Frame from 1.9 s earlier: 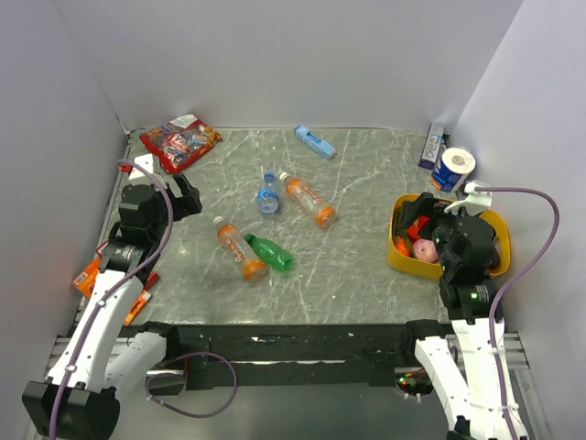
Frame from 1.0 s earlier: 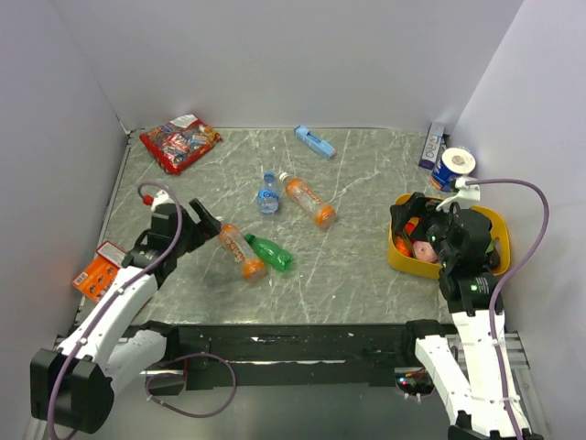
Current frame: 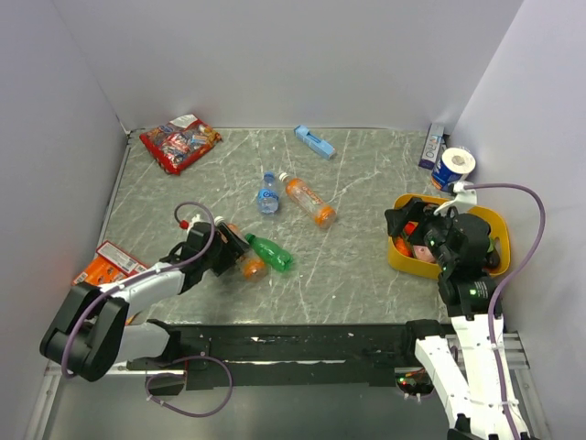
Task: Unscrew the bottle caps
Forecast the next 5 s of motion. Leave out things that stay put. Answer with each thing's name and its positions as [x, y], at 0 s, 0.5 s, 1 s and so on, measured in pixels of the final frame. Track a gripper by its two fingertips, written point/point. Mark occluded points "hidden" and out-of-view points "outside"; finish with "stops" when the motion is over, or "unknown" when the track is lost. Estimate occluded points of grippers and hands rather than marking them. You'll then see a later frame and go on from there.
orange drink bottle: [240, 249] [229, 237] [269, 206] [291, 214] [295, 222] [293, 223] [293, 227] [292, 234] [294, 236] [293, 223] [292, 220]
white bottle cap: [219, 221] [210, 201] [279, 162] [312, 173] [318, 182] [316, 182] [311, 184] [305, 188] [308, 191] [307, 181] [306, 179]
robot's left gripper: [234, 261]/[249, 247] [226, 248]/[238, 240] [252, 207]/[266, 214] [285, 221]/[296, 235] [282, 224]/[294, 236] [284, 225]/[296, 238] [282, 225]/[294, 237] [288, 237]/[293, 249] [292, 246]/[293, 258] [288, 224]/[296, 237] [281, 220]/[292, 232]
robot's right gripper: [387, 211]/[416, 216] [385, 214]/[414, 219] [365, 190]/[385, 194] [335, 179]/[351, 182] [323, 176]/[341, 180] [311, 181]/[325, 184] [309, 179]/[315, 180] [302, 187]/[305, 183] [305, 198]/[307, 190] [312, 194]/[325, 180] [318, 182]/[331, 178]

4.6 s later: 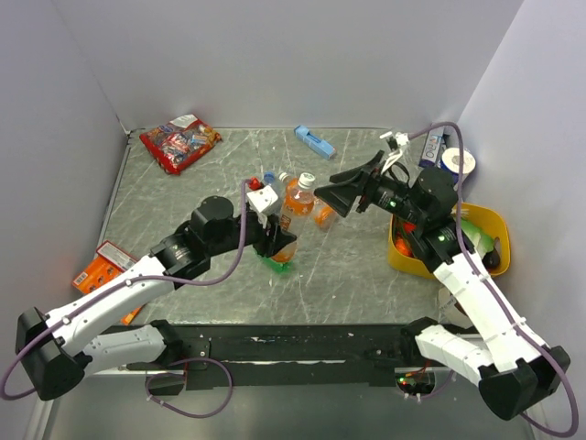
orange drink bottle: [293, 220] [292, 220] [291, 221] [290, 221] [291, 222] [293, 225] [294, 226] [295, 227] [296, 233] [303, 244] [304, 241]
white bottle cap: [307, 179] [306, 179] [306, 179] [305, 180] [304, 182] [305, 185] [304, 185] [304, 184] [304, 186] [318, 195] [322, 193]
robot's left gripper: [286, 223]/[295, 235] [281, 220]/[292, 231] [281, 222]/[292, 233] [281, 224]/[292, 234] [281, 225]/[293, 236] [285, 228]/[295, 239] [285, 229]/[295, 240] [288, 232]/[298, 243] [291, 238]/[298, 250] [298, 251]/[298, 263] [300, 247]/[301, 259]
robot's right gripper: [315, 189]/[330, 177] [315, 183]/[328, 180] [306, 184]/[318, 181] [300, 184]/[313, 182] [301, 183]/[313, 181] [300, 183]/[312, 181] [296, 182]/[308, 181] [297, 182]/[304, 181] [293, 184]/[299, 181] [305, 194]/[308, 188] [307, 197]/[311, 187]

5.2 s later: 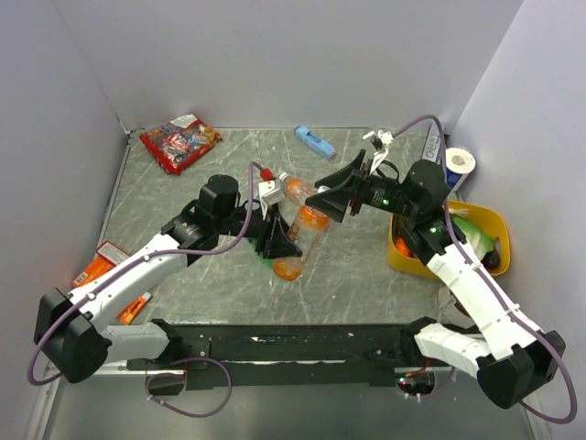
orange drink bottle: [305, 236] [298, 228] [292, 219] [293, 221] [293, 223] [294, 224] [296, 226] [303, 238] [294, 227] [261, 193] [215, 175]
white bottle cap: [324, 191] [317, 183] [310, 176] [311, 178] [310, 179] [310, 184] [312, 185] [317, 189] [345, 188] [344, 204] [304, 224]
robot's left gripper: [300, 242]/[302, 253] [293, 230]/[299, 241] [286, 224]/[295, 233] [287, 225]/[296, 235] [287, 227]/[297, 237] [288, 229]/[298, 239] [290, 231]/[300, 242] [297, 243]/[301, 254] [299, 244]/[303, 254] [261, 200]/[272, 206] [210, 179]/[226, 181]
robot's right gripper: [306, 198]/[315, 183] [320, 183]/[338, 177] [313, 184]/[329, 181] [307, 186]/[320, 183] [305, 184]/[318, 181] [303, 184]/[316, 182] [306, 183]/[314, 182] [310, 188]/[317, 184] [338, 188]/[345, 185] [346, 199]/[355, 196] [295, 224]/[304, 220]

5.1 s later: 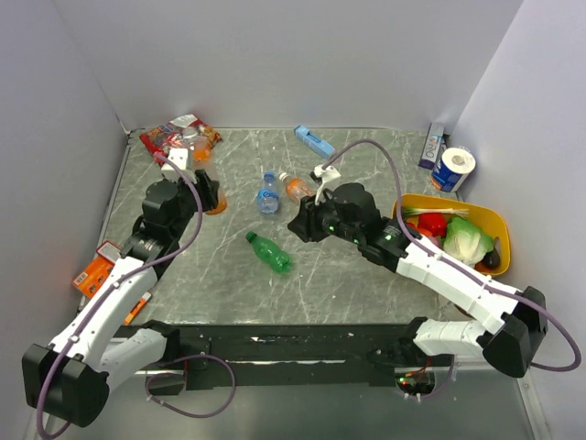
orange drink bottle: [205, 173] [173, 170] [157, 167] [148, 165] [146, 165] [168, 166] [213, 172] [247, 195] [267, 209] [267, 212] [263, 218]
white bottle cap: [294, 227] [241, 240] [207, 244] [196, 242] [195, 242] [195, 242] [195, 242] hidden hidden hidden hidden
robot's left gripper: [199, 181]/[216, 181] [170, 181]/[189, 177] [152, 179]/[173, 174] [145, 175]/[166, 170] [136, 176]/[158, 170] [146, 174]/[167, 170] [210, 177]/[228, 184] [252, 200]/[265, 213] [260, 206]/[273, 220] [260, 208]/[278, 229] [250, 194]/[273, 216]
robot's right gripper: [289, 225]/[298, 221] [244, 240]/[252, 234] [201, 244]/[209, 238] [193, 248]/[200, 242] [190, 254]/[207, 242] [205, 254]/[225, 239] [266, 186]/[288, 180] [276, 178]/[296, 169] [271, 184]/[288, 176] [279, 180]/[280, 180] [267, 191]/[275, 186]

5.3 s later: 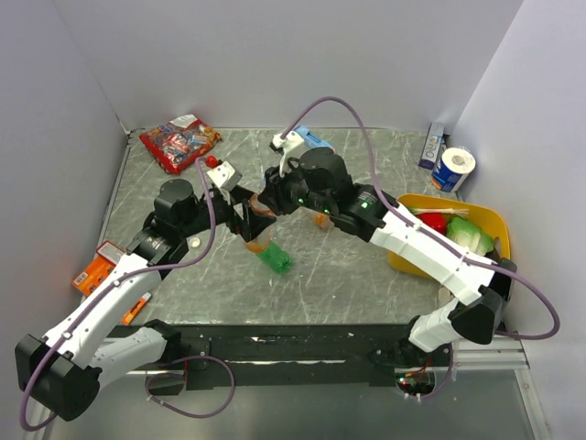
orange drink bottle: [260, 222] [260, 225] [258, 224] [252, 221] [224, 209] [187, 195] stops
robot's left gripper: [256, 195]/[275, 217] [257, 196]/[275, 217] [258, 197]/[273, 213] [256, 197]/[273, 212] [213, 184]/[234, 191] [171, 177]/[193, 174] [172, 180]/[192, 176] [168, 183]/[189, 179] [170, 184]/[190, 181] [170, 180]/[191, 176] [172, 178]/[193, 175]
robot's right gripper: [261, 197]/[268, 191] [259, 201]/[266, 196] [257, 198]/[265, 193] [252, 197]/[275, 184] [300, 177]/[327, 168] [308, 189]/[334, 179] [311, 188]/[337, 178] stops

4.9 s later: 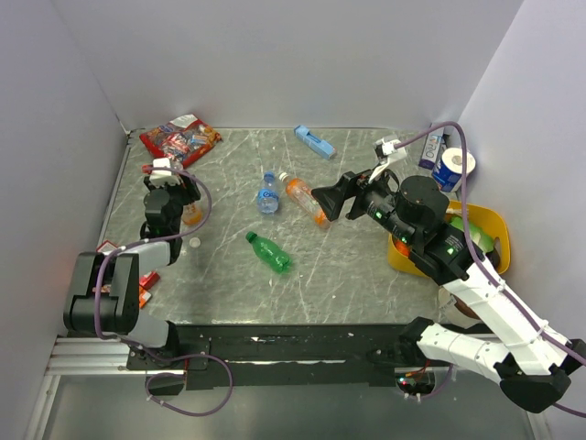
robot's left gripper: [172, 178]/[193, 176] [172, 181]/[199, 178] [169, 185]/[196, 181] [166, 187]/[196, 182] [162, 187]/[193, 181] [157, 182]/[188, 175] [149, 178]/[182, 170] [158, 151]/[192, 146] [183, 167]/[214, 165] stops
robot's right gripper: [314, 189]/[340, 179] [314, 189]/[340, 179] [318, 188]/[344, 178] [319, 189]/[344, 179] [321, 189]/[347, 180] [321, 190]/[347, 180] [322, 190]/[348, 180] [300, 198]/[326, 189] [250, 225]/[270, 210] [249, 244]/[267, 228] [252, 248]/[268, 233]

